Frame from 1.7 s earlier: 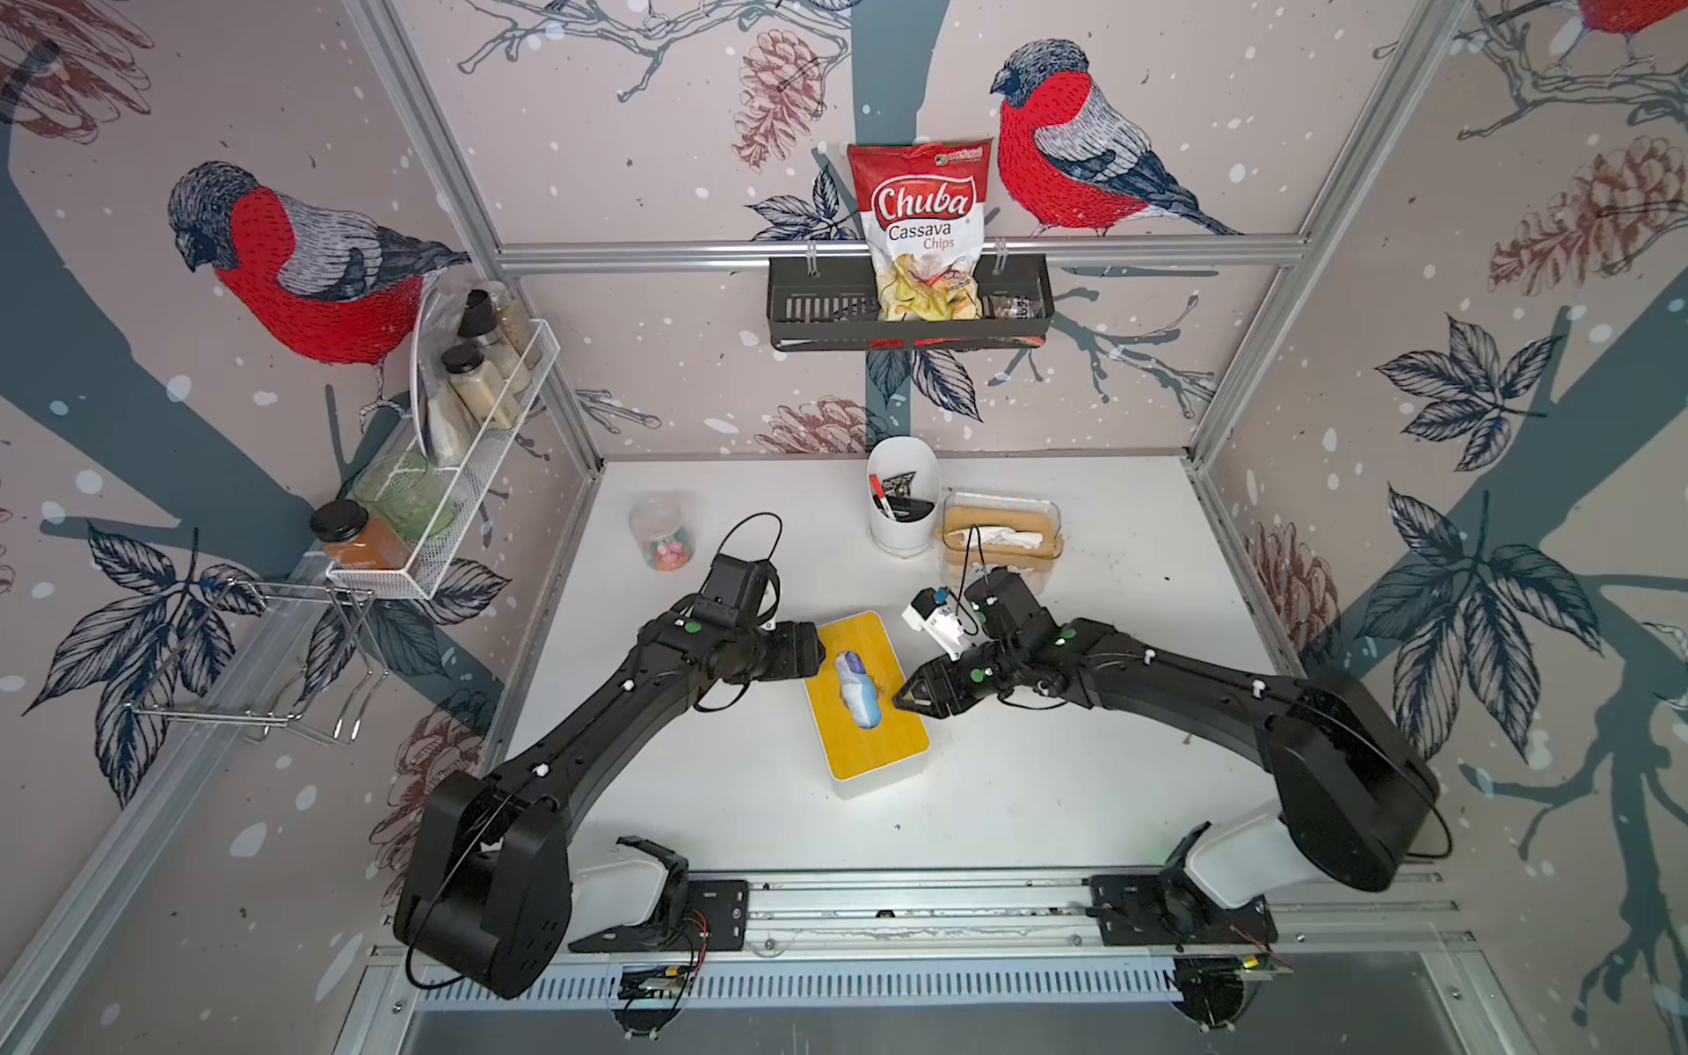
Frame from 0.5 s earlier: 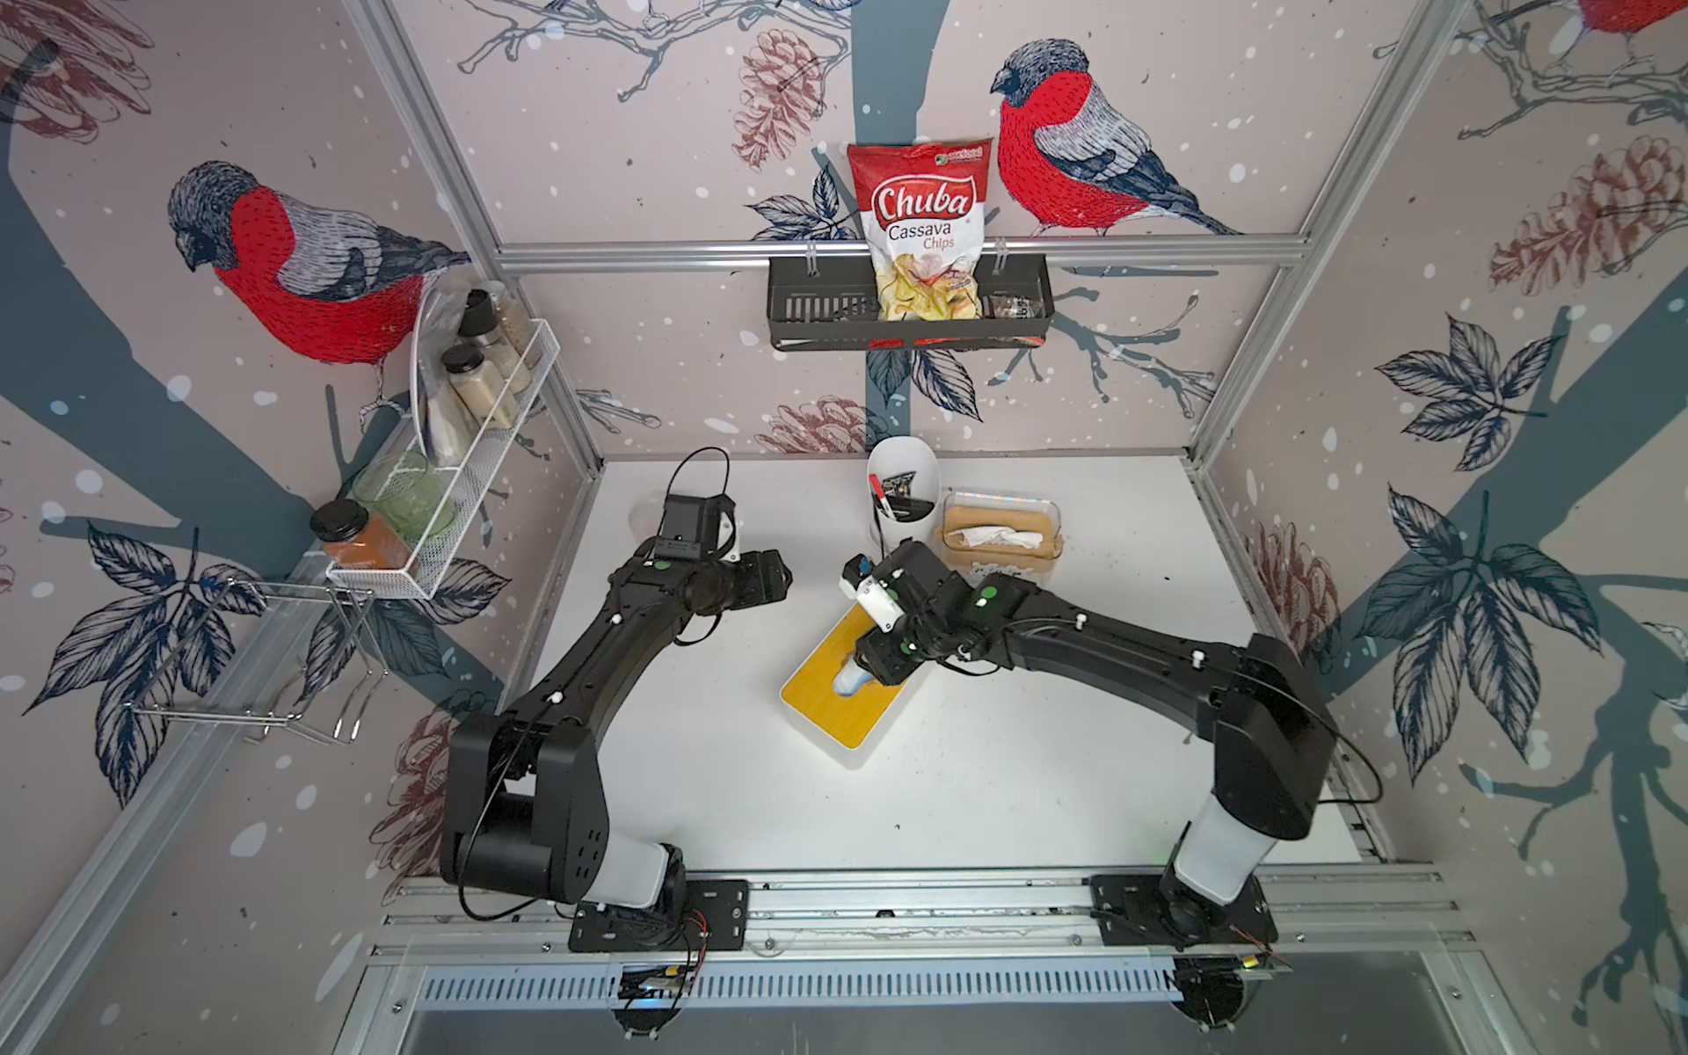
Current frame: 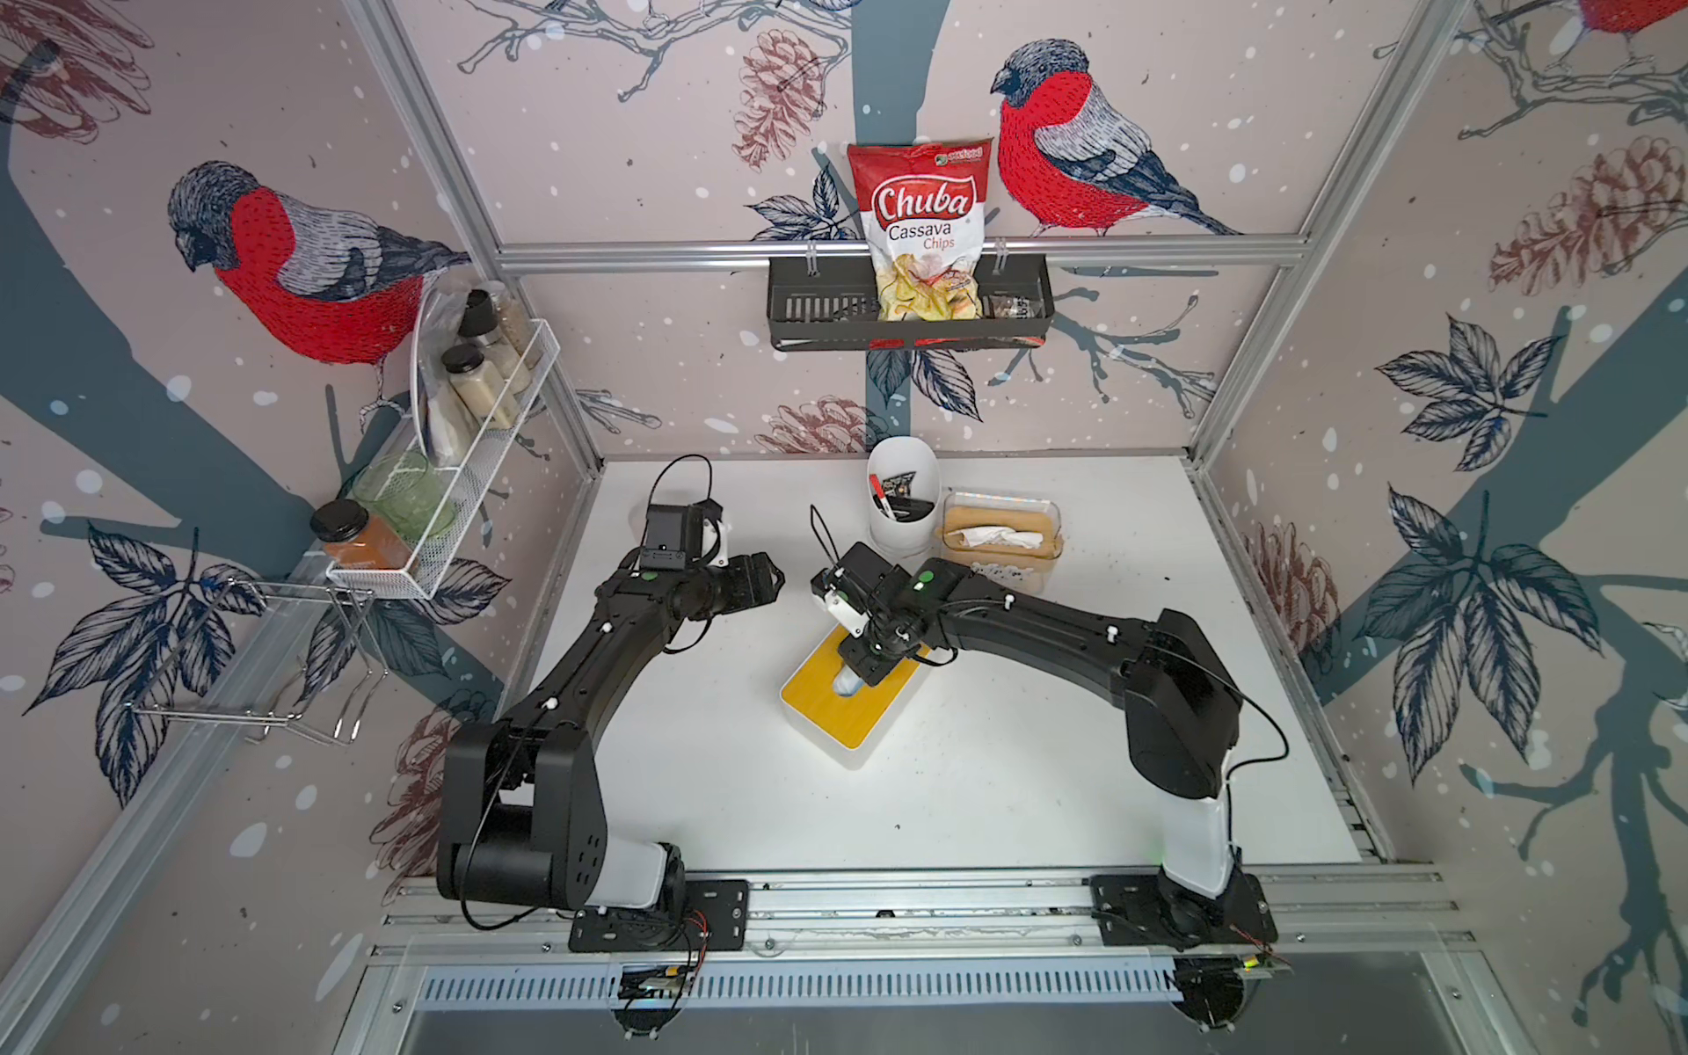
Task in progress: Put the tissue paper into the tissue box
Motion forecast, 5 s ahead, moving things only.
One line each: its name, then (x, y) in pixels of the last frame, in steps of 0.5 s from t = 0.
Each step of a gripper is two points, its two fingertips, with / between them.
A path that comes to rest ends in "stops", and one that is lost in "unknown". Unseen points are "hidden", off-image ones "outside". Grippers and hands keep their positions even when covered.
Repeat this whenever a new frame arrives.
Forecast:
robot's left gripper: (736, 591)/(782, 578) (741, 596)/(785, 583) (743, 598)/(786, 586) (743, 598)/(786, 586) (744, 598)/(787, 586) (746, 596)/(788, 585) (746, 596)/(788, 585) (746, 597)/(788, 586) (746, 597)/(788, 586) (747, 597)/(788, 587) (784, 641)/(823, 638)

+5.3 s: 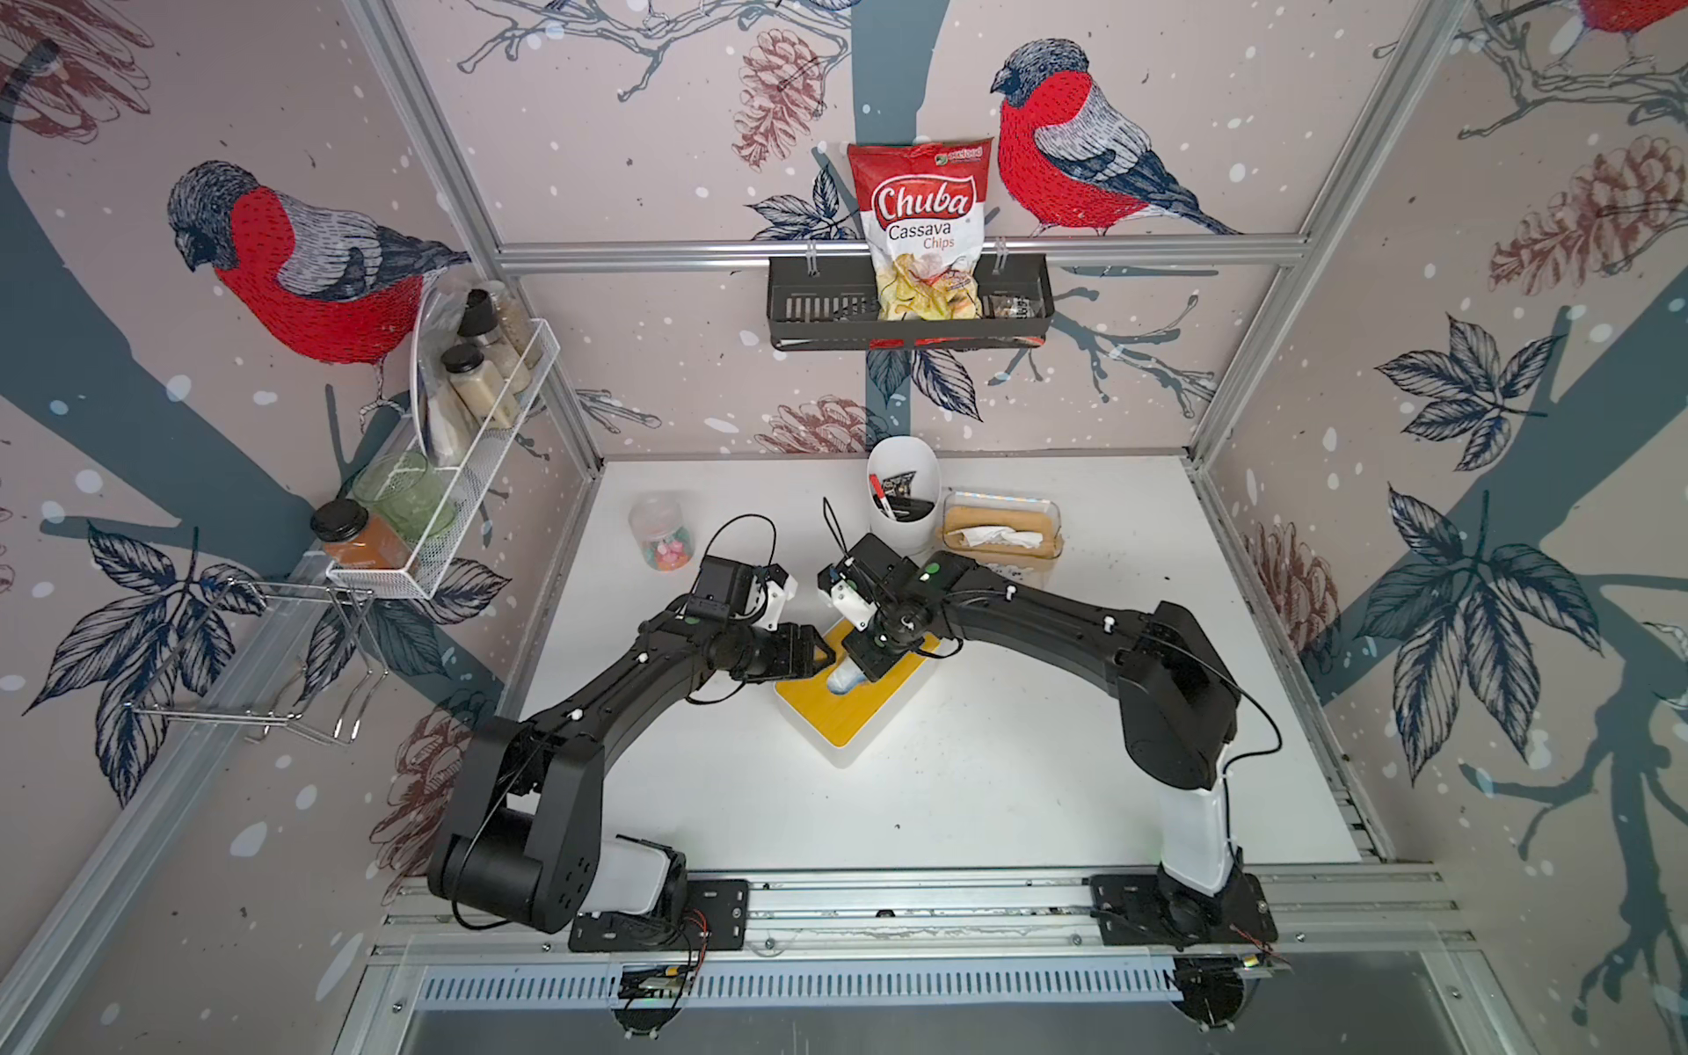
robot's left gripper: (796, 662)/(833, 658) (799, 658)/(835, 654) (798, 655)/(835, 651) (798, 653)/(835, 649) (798, 652)/(834, 648) (796, 651)/(833, 648) (795, 650)/(832, 646) (783, 640)/(822, 637) (828, 616)/(864, 620) (877, 637)/(900, 645) (768, 569)/(829, 573)
robot's right gripper: (860, 658)/(862, 656) (863, 660)/(865, 659) (875, 666)/(876, 664) (863, 648)/(879, 634) (854, 664)/(872, 647) (863, 658)/(864, 657) (883, 669)/(884, 667) (891, 670)/(912, 652) (910, 636)/(935, 627) (953, 613)/(983, 610) (1017, 569)/(1079, 573)

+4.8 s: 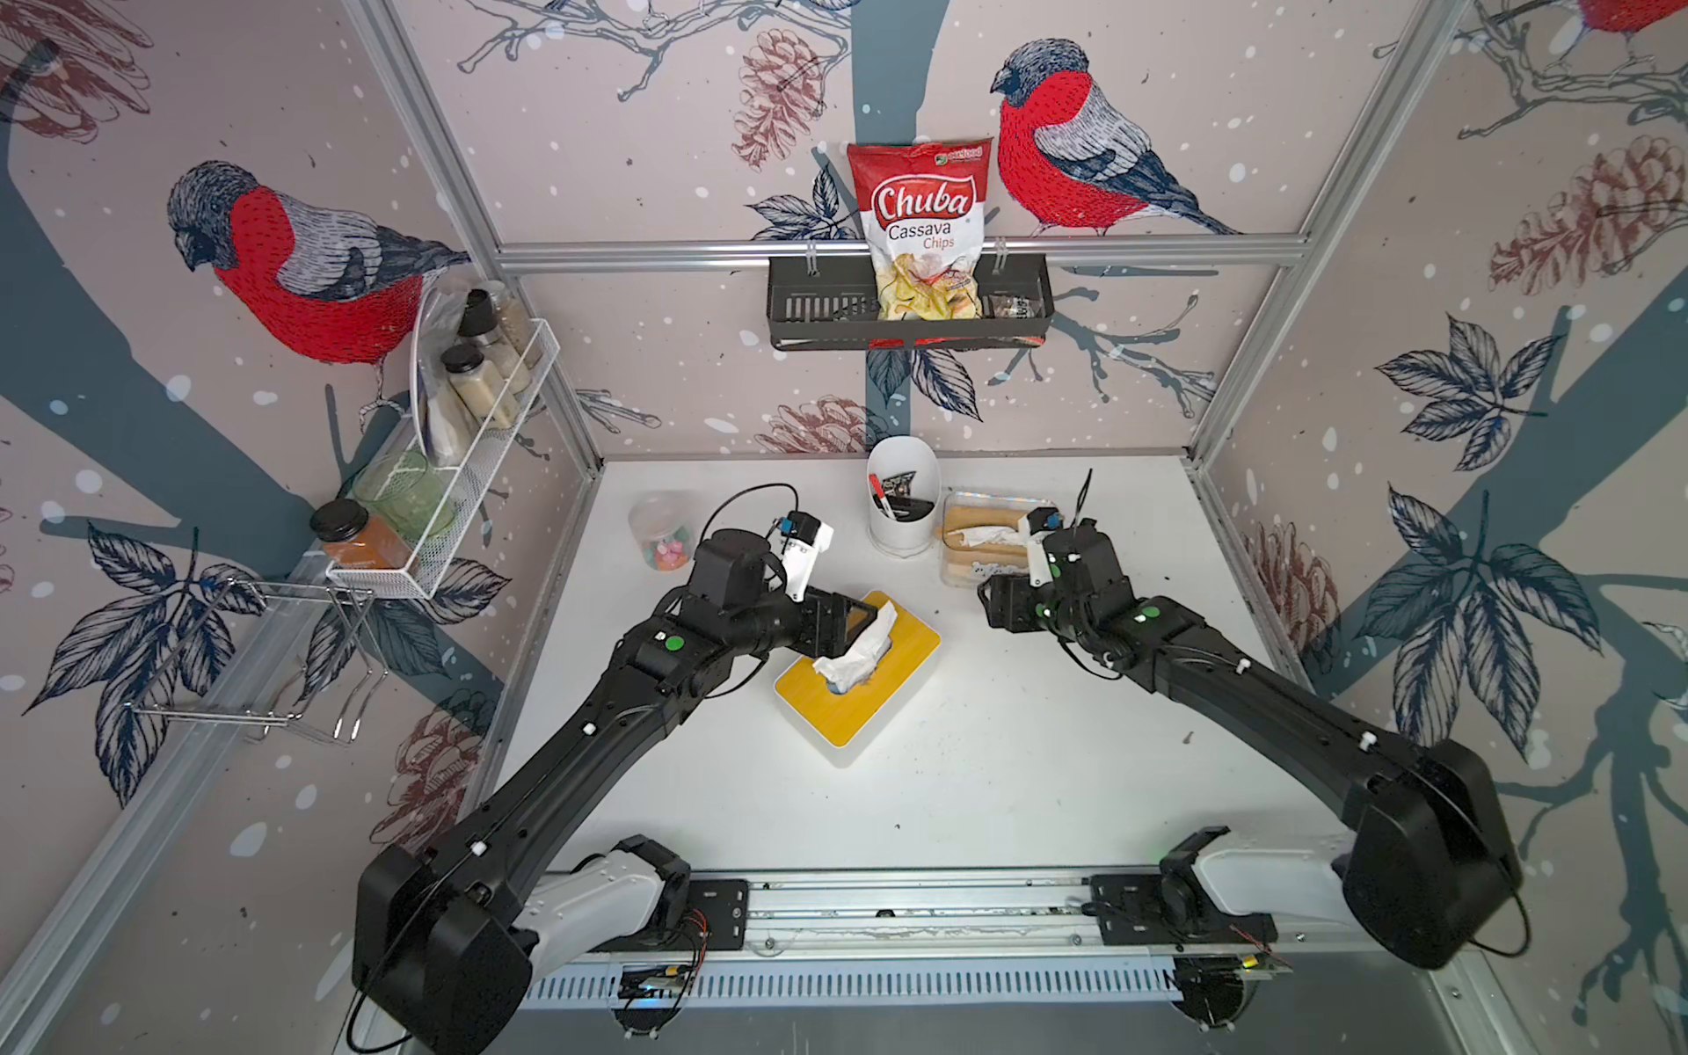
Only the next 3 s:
robot's left gripper: (834, 599)/(874, 612) (670, 583)/(737, 568) (622, 599)/(690, 585) (655, 615)/(717, 611) (656, 593)/(719, 590) stops
robot's right gripper: (981, 590)/(1027, 588) (1095, 563)/(1165, 584) (1144, 586)/(1212, 613) (1127, 582)/(1193, 601) stops

